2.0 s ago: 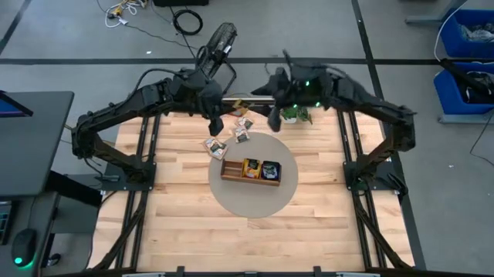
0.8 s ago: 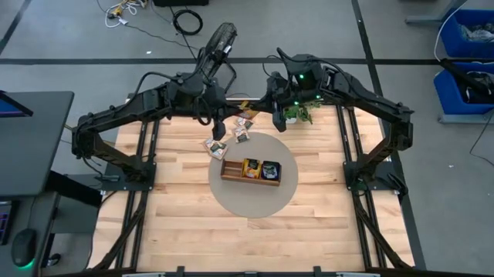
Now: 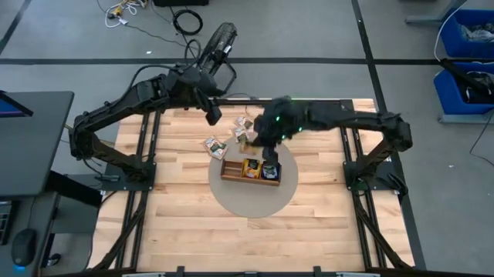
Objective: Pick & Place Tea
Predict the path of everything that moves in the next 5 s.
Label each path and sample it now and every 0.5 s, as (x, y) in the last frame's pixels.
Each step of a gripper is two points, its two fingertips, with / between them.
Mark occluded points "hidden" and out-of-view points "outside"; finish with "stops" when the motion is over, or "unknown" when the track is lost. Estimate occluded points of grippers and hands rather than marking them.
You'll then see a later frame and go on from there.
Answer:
yellow tea packet: (249, 146) (251, 162) stops
robot's left gripper: (222, 93)/(227, 101) (223, 96)/(227, 104) (221, 98)/(226, 106) (221, 99)/(225, 107) (220, 100)/(224, 108) (220, 100)/(224, 108) (220, 100)/(224, 108) (211, 104)/(217, 110) (204, 128)/(213, 133) (205, 135)/(217, 139) (205, 139)/(216, 144)
robot's right gripper: (251, 144)/(251, 144) (252, 160)/(252, 160) (252, 163)/(252, 163) (251, 167)/(251, 167) (252, 170)/(252, 170) (252, 171)/(252, 169) (252, 166)/(253, 160) (263, 150)/(265, 143) (268, 141)/(272, 134) stops

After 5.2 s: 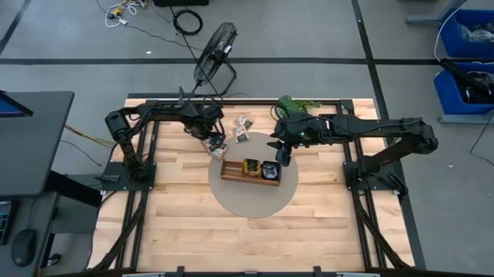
pink tea packet: (213, 145) (213, 142) (212, 133) (218, 110) (230, 99) (233, 93) (234, 92) (234, 93) (235, 94) (244, 100) (259, 110)
robot's left gripper: (205, 139)/(215, 143) (210, 141)/(211, 142) (212, 133)/(213, 133) (219, 104)/(220, 105) (231, 95)/(231, 95) (234, 90)/(234, 90) (234, 89)/(235, 89) (235, 90)/(236, 90) (236, 92)/(236, 92) (236, 93)/(237, 93) (244, 120)/(244, 122)
robot's right gripper: (268, 144)/(270, 137) (268, 144)/(270, 137) (268, 144)/(270, 136) (255, 128)/(260, 122) (244, 116)/(252, 106) (241, 108)/(250, 100) (241, 107)/(249, 99) (240, 106)/(247, 99) (240, 103)/(243, 100) (242, 101)/(242, 101) (270, 102)/(270, 102)

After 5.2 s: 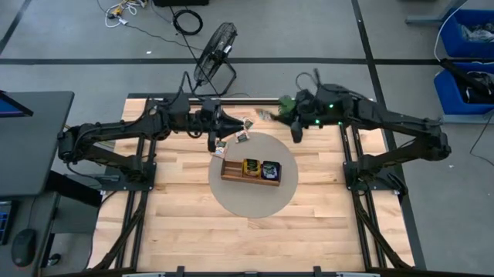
pink tea packet: (265, 115) (259, 123) (254, 131) (254, 133) (253, 133) (251, 104) (255, 111) (255, 111) (253, 106) (252, 105) (251, 112)
robot's left gripper: (244, 125)/(244, 129) (243, 116)/(243, 131) (258, 122)/(257, 136) (260, 128)/(260, 135) (260, 130)/(260, 130) (250, 90)/(250, 90) (253, 110)/(253, 110) (245, 96)/(245, 96) (244, 96)/(244, 96) (245, 96)/(245, 96) (243, 99)/(243, 100)
robot's right gripper: (274, 117)/(274, 117) (264, 134)/(264, 134) (264, 135)/(264, 135) (265, 136)/(265, 136) (265, 136)/(265, 136) (272, 125)/(274, 117) (274, 123)/(276, 114) (262, 114)/(263, 106) (255, 114)/(254, 106) (255, 112)/(255, 111) (257, 119)/(257, 119)

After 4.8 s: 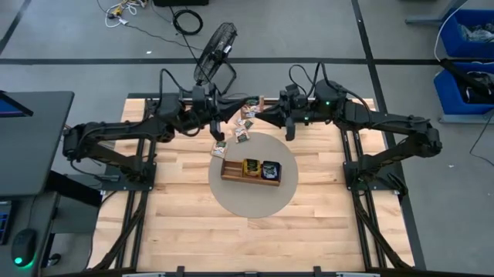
pink tea packet: (252, 107) (250, 120) (247, 133) (241, 148) (233, 159) stops
robot's left gripper: (244, 97)/(244, 97) (240, 98)/(240, 98) (239, 118)/(239, 118) (237, 147)/(237, 147) (224, 153)/(224, 153) (224, 153)/(224, 153) (234, 160)/(234, 160) (234, 153)/(234, 153) (232, 156)/(232, 156) (231, 154)/(232, 156) (231, 150)/(233, 157)
robot's right gripper: (256, 117)/(256, 117) (259, 125)/(258, 122) (277, 118)/(275, 109) (282, 114)/(282, 104) (276, 114)/(278, 107) (266, 118)/(269, 110) stops

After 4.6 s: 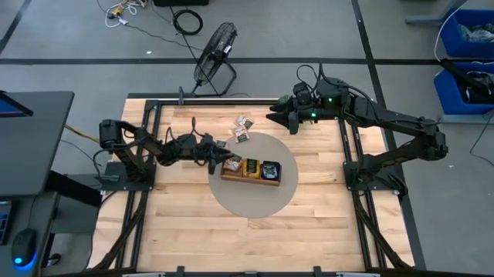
pink tea packet: (219, 148) (219, 148) (219, 148) (219, 148) (219, 148) (219, 148) (219, 147) (225, 139) (238, 123) (248, 119) (253, 122)
robot's left gripper: (231, 152)/(232, 156) (231, 150)/(233, 157) (226, 138)/(229, 141) (214, 124)/(220, 130) (212, 136)/(221, 144) (214, 140)/(223, 148) (216, 141)/(221, 146) (225, 137)/(225, 137) (236, 112)/(236, 113) (254, 117)/(254, 117) (255, 118)/(255, 119)

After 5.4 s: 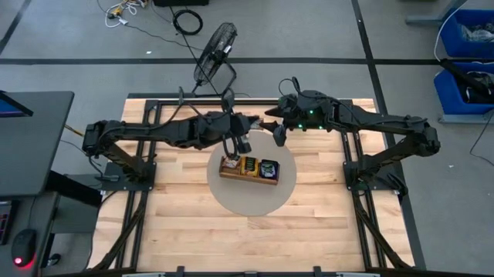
pink tea packet: (255, 123) (255, 123) (255, 123) (255, 123) (255, 123) (255, 124) (256, 125) (256, 125) (255, 128) (248, 143) (242, 155)
robot's left gripper: (256, 117)/(256, 117) (259, 117)/(260, 117) (257, 115)/(258, 118) (243, 103)/(246, 110) (246, 109)/(249, 124) (248, 118)/(249, 131) (248, 104)/(251, 117) (253, 119)/(253, 128) (253, 122)/(253, 122) (248, 129)/(248, 129) (240, 154)/(240, 154)
robot's right gripper: (259, 125)/(265, 114) (260, 125)/(261, 121) (260, 125)/(260, 124) (260, 125)/(260, 125) (259, 127)/(259, 127) (259, 128)/(259, 128) (258, 128)/(258, 128) (259, 128)/(259, 128) (259, 128)/(259, 128) (263, 132)/(264, 128) (268, 132)/(271, 125)

